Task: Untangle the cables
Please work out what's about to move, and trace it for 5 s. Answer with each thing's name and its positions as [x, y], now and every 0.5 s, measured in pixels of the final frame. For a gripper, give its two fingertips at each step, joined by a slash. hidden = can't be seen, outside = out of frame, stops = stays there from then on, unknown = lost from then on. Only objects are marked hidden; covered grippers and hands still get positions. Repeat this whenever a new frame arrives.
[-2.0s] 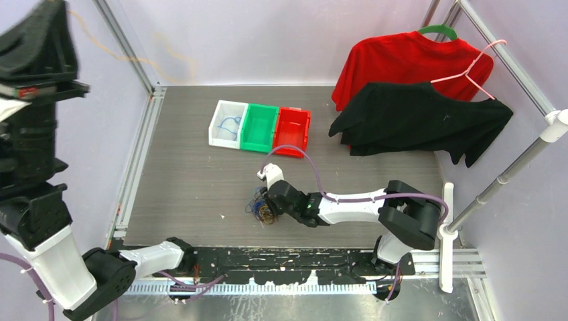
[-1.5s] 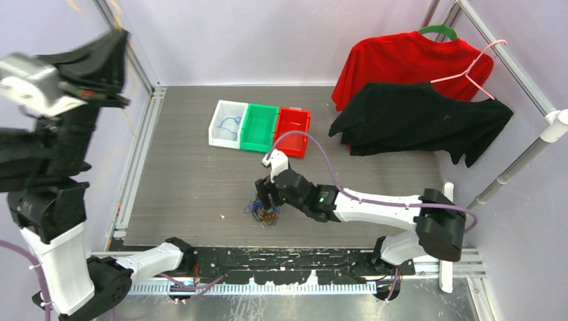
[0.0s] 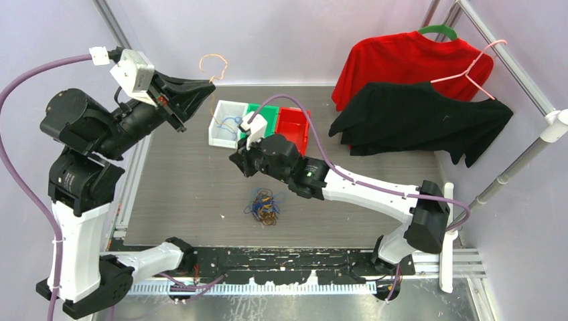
orange cable: [218, 105] [267, 116] [281, 119] [287, 127] [291, 137] [295, 134] [300, 125] [299, 118] [300, 122] [292, 122] [281, 119]
robot's left gripper: [214, 82]/[214, 83] [233, 124]/[234, 124] [269, 135]/[269, 135] [279, 134]/[279, 134] [279, 135]/[280, 136] [276, 129]/[283, 153] [241, 129]/[257, 153] [214, 121]/[235, 139] [215, 129]/[234, 148] [224, 126]/[242, 144] [245, 106]/[260, 127]
robot's right gripper: [231, 155]/[231, 155] [261, 122]/[261, 122] [274, 109]/[274, 109] [269, 115]/[274, 116] [265, 119]/[269, 120] [284, 105]/[284, 105] [298, 111]/[298, 111] [294, 116]/[294, 116] [284, 106]/[284, 106] [278, 119]/[278, 119] [273, 119]/[273, 119]

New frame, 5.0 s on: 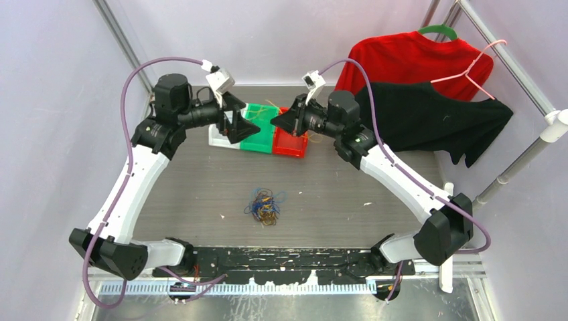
orange cable: [280, 119] [269, 133] [258, 147] [263, 142] [259, 151] [250, 157] [250, 162] [255, 154] [252, 148] [250, 150] [272, 130]
robot's left gripper: [247, 106]/[261, 128] [251, 108]/[262, 129] [257, 121]/[259, 136] [262, 136]/[261, 147] [254, 131]/[252, 158] [258, 140]/[257, 141] [261, 138]/[262, 138] [263, 126]/[263, 127] [262, 126]/[263, 127] [265, 117]/[265, 118] [242, 117]/[260, 145]
robot's right gripper: [272, 120]/[272, 120] [271, 128]/[271, 128] [268, 142]/[268, 142] [264, 150]/[264, 150] [263, 154]/[263, 154] [260, 154]/[261, 152] [256, 156]/[269, 141] [250, 149]/[264, 133] [254, 153]/[268, 137] [243, 139]/[243, 138] [253, 124]/[253, 124]

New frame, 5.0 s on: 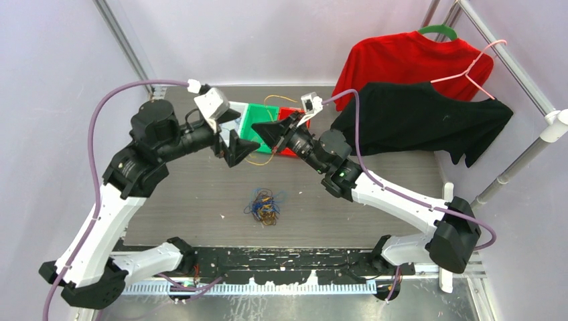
orange cable: [272, 129] [273, 131] [268, 130] [262, 130] [265, 124] [263, 148] [264, 146] [242, 129] [240, 135] [250, 150] [250, 149]
robot's left gripper: [242, 115]/[261, 143] [250, 134]/[263, 163] [253, 152]/[255, 183] [255, 154]/[257, 171] [255, 154]/[255, 155] [247, 160]/[247, 161] [245, 154]/[246, 155] [239, 130]/[240, 130] [240, 133]/[241, 134] [251, 161]/[252, 162] [255, 152]/[256, 153]
robot's right gripper: [253, 124]/[253, 124] [250, 125]/[250, 125] [247, 127]/[247, 127] [241, 132]/[241, 132] [245, 128]/[255, 126] [277, 134]/[290, 131] [269, 166]/[270, 158] [263, 181]/[263, 173] [279, 161]/[288, 137] [258, 166]/[264, 136] [230, 186]/[239, 154]

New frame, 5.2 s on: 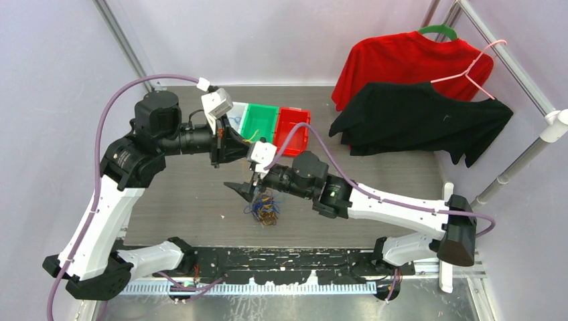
orange cable: [249, 146] [259, 136] [275, 128] [289, 135] [290, 135] [296, 136] [296, 133] [296, 135] [297, 135] [296, 131] [293, 126]
robot's left gripper: [256, 150]/[257, 150] [253, 145]/[254, 147] [223, 119]/[246, 142] [198, 121]/[224, 137] [200, 123]/[226, 139] [200, 123]/[226, 139] [196, 121]/[222, 136] [190, 119]/[217, 133] [189, 119]/[215, 132] [197, 135]/[219, 148] [233, 174]/[245, 186]
robot's right gripper: [225, 180]/[236, 152] [241, 146]/[241, 146] [281, 108]/[281, 108] [293, 120]/[293, 120] [294, 121]/[294, 121] [282, 126]/[294, 123] [285, 119]/[295, 117] [295, 120]/[296, 120] [294, 129]/[295, 129] [277, 121]/[294, 118] [293, 168]/[310, 165]

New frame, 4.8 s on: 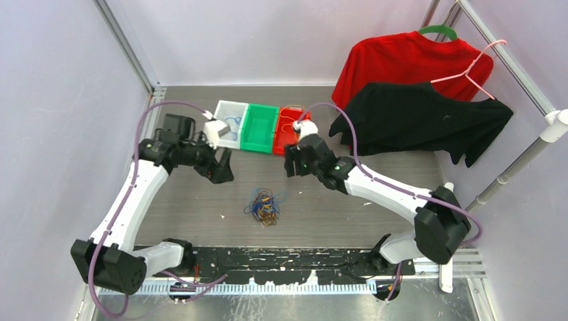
blue cable: [264, 204] [264, 204] [264, 204] [260, 199] [251, 184] [247, 180] [244, 177] [236, 170] [245, 139] [232, 117] [228, 114]
tangled bundle of cables: [264, 207] [264, 207] [264, 207] [264, 204] [263, 196] [259, 199] [254, 199] [236, 204] [267, 189] stops
robot's left gripper: [219, 165]/[234, 177] [247, 183]/[255, 191] [254, 189]/[256, 192] [255, 190]/[255, 191] [246, 167]/[247, 168] [242, 159]/[243, 160] [242, 159]/[242, 159] [246, 144]/[246, 145] [239, 113]/[239, 114] [208, 61]/[209, 62] [209, 67]/[209, 67]
robot's right gripper: [285, 165]/[302, 160] [295, 161]/[313, 158] [296, 160]/[311, 158] [293, 161]/[307, 159] [273, 166]/[286, 158] [244, 177]/[255, 164] [241, 168]/[252, 158] [225, 176]/[237, 166] [229, 174]/[243, 164] [240, 183]/[253, 174] [250, 173]/[265, 164]

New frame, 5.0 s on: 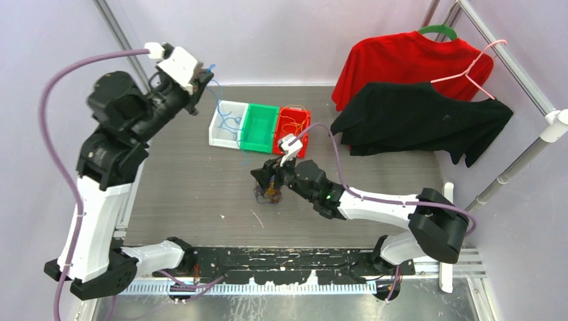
robot's left gripper: [212, 71]/[213, 71] [218, 77]/[219, 78] [210, 64]/[211, 64] [209, 65]/[210, 65] [226, 86]/[226, 86] [236, 110]/[237, 110] [226, 107]/[241, 115] [222, 105]/[235, 111] [237, 143]/[248, 157] [254, 180]/[258, 186] [257, 188]/[259, 190]
robot's right gripper: [253, 170]/[268, 161] [274, 156]/[291, 151] [279, 154]/[295, 151] [281, 153]/[297, 150] [286, 154]/[302, 152] [290, 153]/[306, 151] [288, 154]/[303, 152] [287, 154]/[302, 152] [282, 164]/[295, 161] [290, 165]/[302, 163] [292, 164]/[303, 163]

